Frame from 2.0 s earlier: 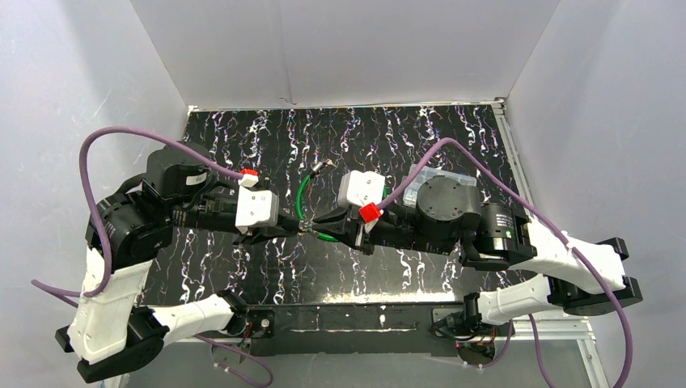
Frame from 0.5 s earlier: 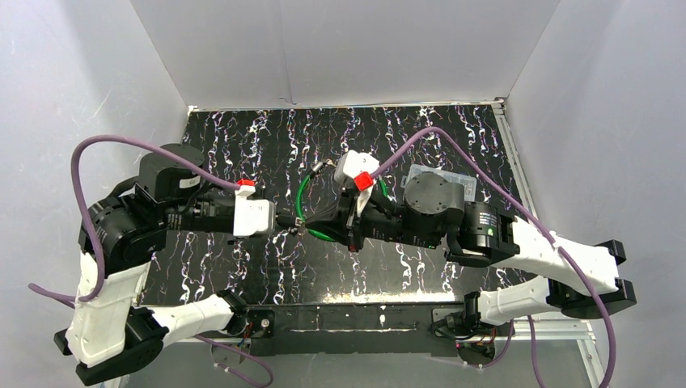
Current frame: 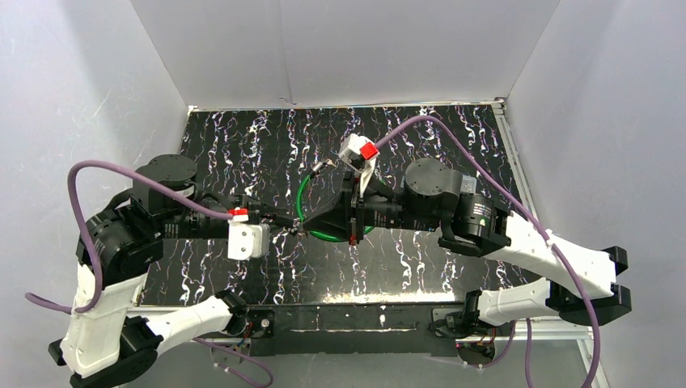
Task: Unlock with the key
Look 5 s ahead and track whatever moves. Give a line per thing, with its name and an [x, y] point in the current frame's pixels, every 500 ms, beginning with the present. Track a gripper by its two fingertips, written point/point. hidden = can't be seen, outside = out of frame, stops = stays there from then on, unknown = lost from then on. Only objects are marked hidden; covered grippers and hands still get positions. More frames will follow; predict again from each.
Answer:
right gripper: [303, 223]/[303, 227] [306, 218]/[306, 224] [324, 207]/[320, 221] [317, 209]/[315, 221] [303, 216]/[303, 223] [297, 219]/[297, 224] stops

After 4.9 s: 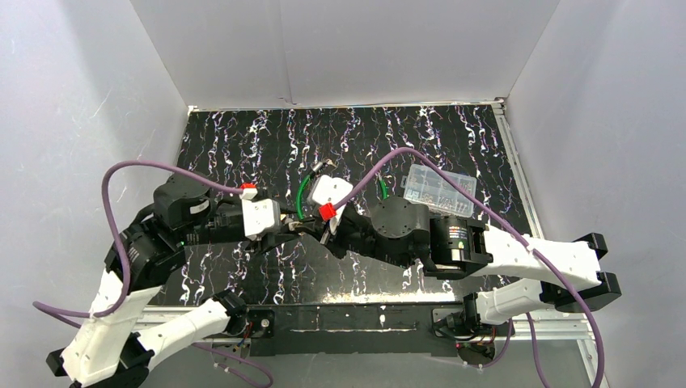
left gripper: [294, 212]/[298, 235] [292, 216]/[293, 231] [291, 219]/[290, 228] [293, 220]/[292, 229] [295, 221]/[294, 229] [289, 218]/[288, 227] [284, 214]/[283, 222] stops
right gripper: [299, 222]/[299, 227] [297, 222]/[297, 227] [295, 222]/[295, 227] [298, 223]/[298, 228] [300, 223]/[300, 228] [294, 222]/[294, 227] [289, 220]/[289, 225] [297, 212]/[297, 216] [314, 200]/[314, 204] [315, 201]/[315, 205] [300, 214]/[300, 220]

